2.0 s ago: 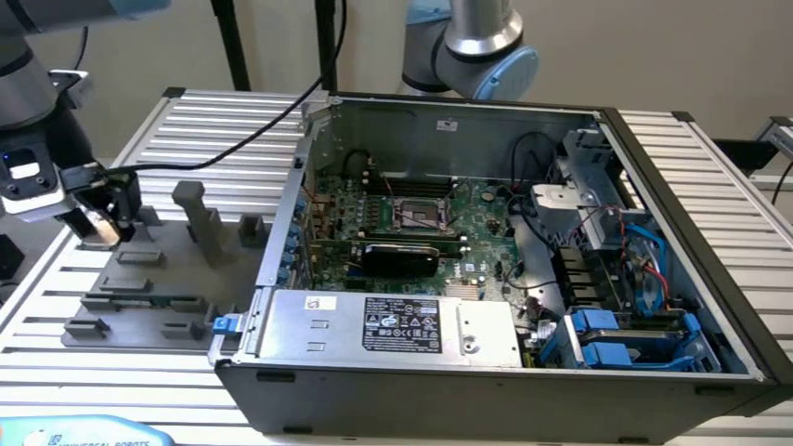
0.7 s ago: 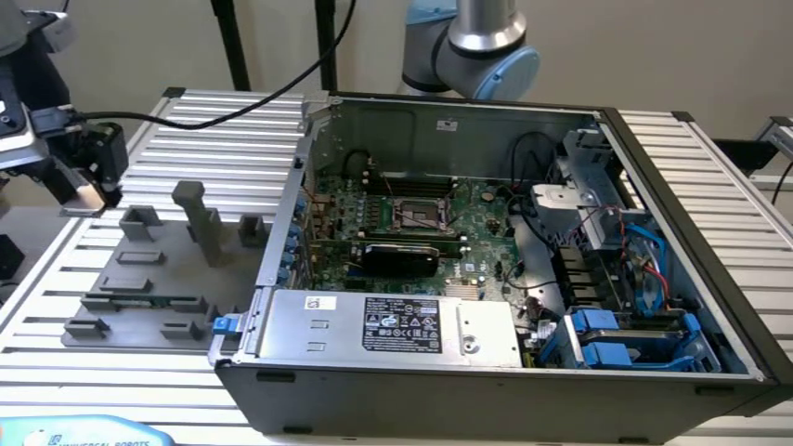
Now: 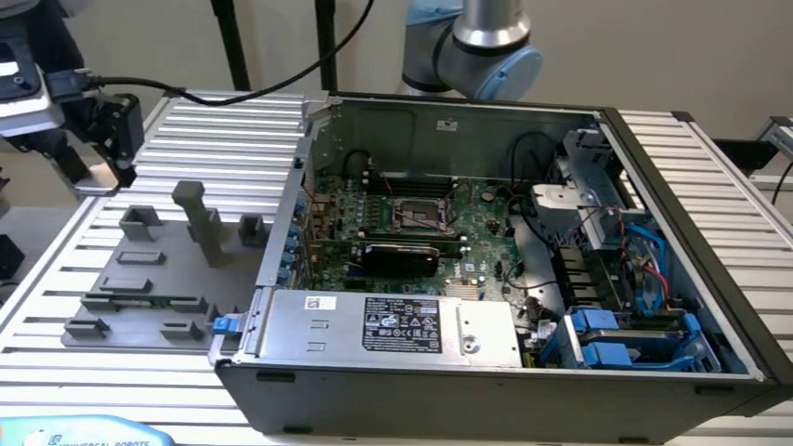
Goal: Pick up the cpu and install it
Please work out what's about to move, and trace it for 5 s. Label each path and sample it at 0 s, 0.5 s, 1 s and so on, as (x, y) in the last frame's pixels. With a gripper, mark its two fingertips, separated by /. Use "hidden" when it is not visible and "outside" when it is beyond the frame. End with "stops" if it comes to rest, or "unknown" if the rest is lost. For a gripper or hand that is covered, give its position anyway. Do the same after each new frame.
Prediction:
silver square CPU: (98, 180) (111, 165) (129, 154) (149, 146) (170, 140) (194, 136) (217, 134) (241, 132) (265, 131) (289, 131) (313, 131)
gripper: (128, 184)/(86, 182) (142, 169)/(99, 167) (159, 157)/(115, 155) (179, 149)/(134, 146) (201, 143)/(155, 140) (224, 139)/(178, 137) (247, 137)/(202, 135) (270, 136)/(225, 134) (293, 136)/(248, 134) (315, 137)/(271, 134) (338, 137)/(294, 134)

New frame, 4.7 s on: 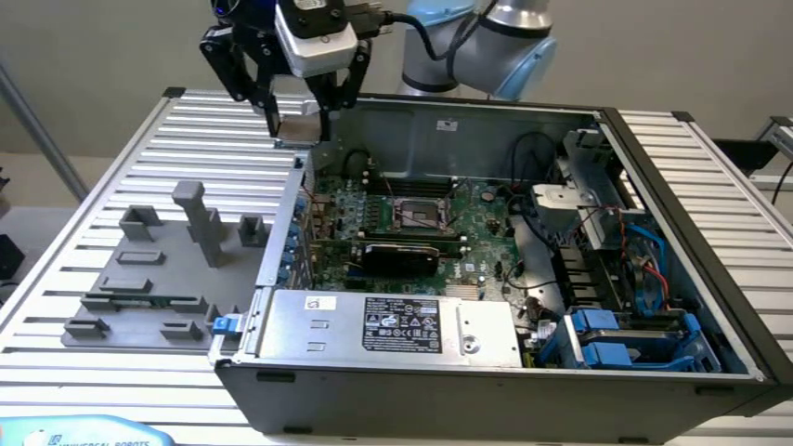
silver square CPU: (299, 131) (323, 131) (346, 132) (363, 133) (377, 132) (388, 132) (401, 131) (413, 131) (426, 133) stops
gripper: (325, 137)/(280, 134) (347, 137)/(304, 135) (369, 139)/(327, 136) (386, 139)/(345, 137) (397, 138)/(358, 136) (408, 137)/(370, 135) (418, 136)/(382, 134) (431, 136)/(396, 134) (443, 138)/(409, 136) stops

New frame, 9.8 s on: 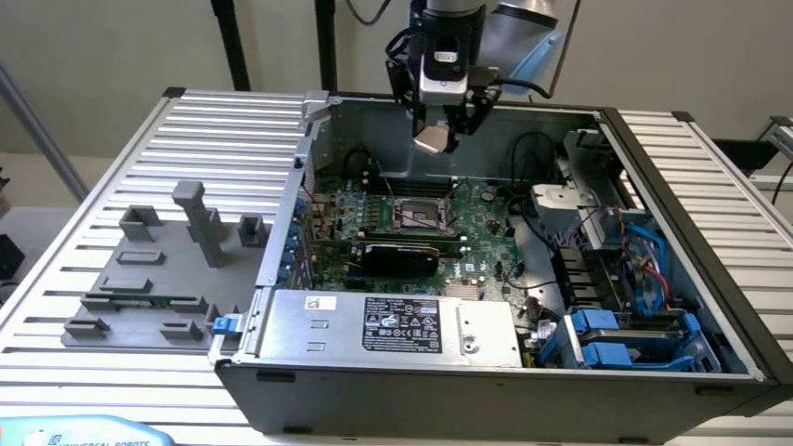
silver square CPU: (432, 140) (433, 141) (433, 142) (434, 144) (434, 146) (435, 147) (435, 150) (435, 152) (435, 155) stops
gripper: (450, 150)/(421, 137) (450, 152)/(423, 137) (450, 154)/(425, 138) (450, 156)/(427, 139) (450, 158)/(429, 140) (449, 161)/(430, 142) (448, 164)/(432, 144) (446, 167)/(433, 146) (443, 170)/(433, 148) (440, 172)/(433, 151) (437, 175)/(432, 153)

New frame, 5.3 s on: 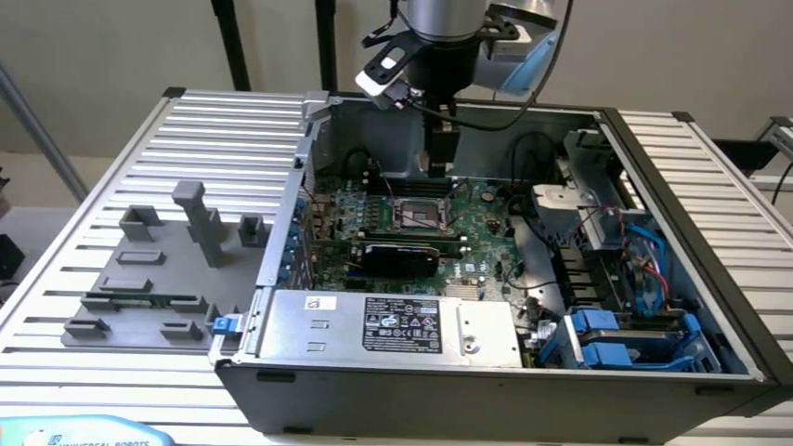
silver square CPU: (435, 161) (433, 165) (431, 168) (429, 172) (428, 176) (428, 180) (427, 185) (427, 188) (426, 192) (426, 196) (425, 200)
gripper: (436, 176)/(432, 154) (434, 178)/(431, 156) (430, 181)/(428, 159) (427, 185)/(426, 164) (427, 190)/(425, 169) (428, 195)/(427, 173) (428, 199)/(427, 177) (427, 202)/(426, 180) (426, 205)/(425, 184) (426, 209)/(424, 188) (425, 213)/(424, 192)

